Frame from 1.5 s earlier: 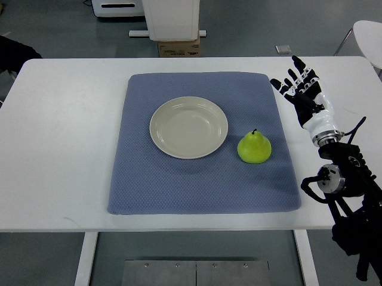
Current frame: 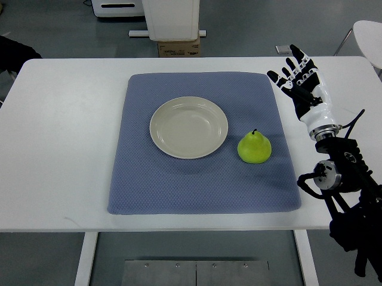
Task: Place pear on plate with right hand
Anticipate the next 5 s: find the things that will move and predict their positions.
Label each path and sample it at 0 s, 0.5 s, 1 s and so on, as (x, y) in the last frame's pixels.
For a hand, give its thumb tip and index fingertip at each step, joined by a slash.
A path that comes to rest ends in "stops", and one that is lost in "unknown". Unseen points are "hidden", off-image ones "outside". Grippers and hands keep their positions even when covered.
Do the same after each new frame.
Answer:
green pear: (254, 148) (254, 148) (254, 148) (254, 148) (254, 148) (254, 148) (254, 148) (254, 148) (253, 149) (249, 146) (240, 126)
black and white robot hand: (269, 73)/(291, 46) (272, 71)/(295, 44) (276, 70)/(298, 43) (281, 89)/(297, 58) (279, 108)/(290, 73) (261, 127)/(267, 89) (243, 146)/(245, 106) (237, 156)/(237, 117) (238, 160)/(238, 123) (233, 158)/(233, 121) (224, 137)/(224, 102)

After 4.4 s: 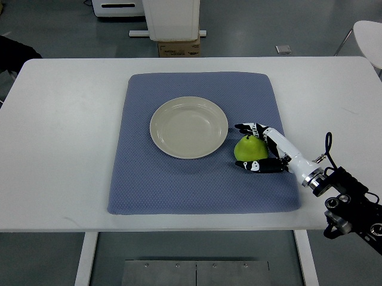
green pear: (251, 151) (242, 131) (233, 110) (223, 89) (178, 104) (193, 109) (196, 124) (198, 132) (197, 135) stops
black and white robot hand: (236, 163)/(235, 126) (226, 142)/(226, 106) (216, 121)/(217, 87) (206, 100)/(207, 68) (161, 117)/(158, 84) (177, 120)/(175, 91) (180, 135)/(177, 107) (185, 142)/(180, 109) (192, 145)/(187, 107) (208, 141)/(204, 102) (238, 121)/(242, 87)

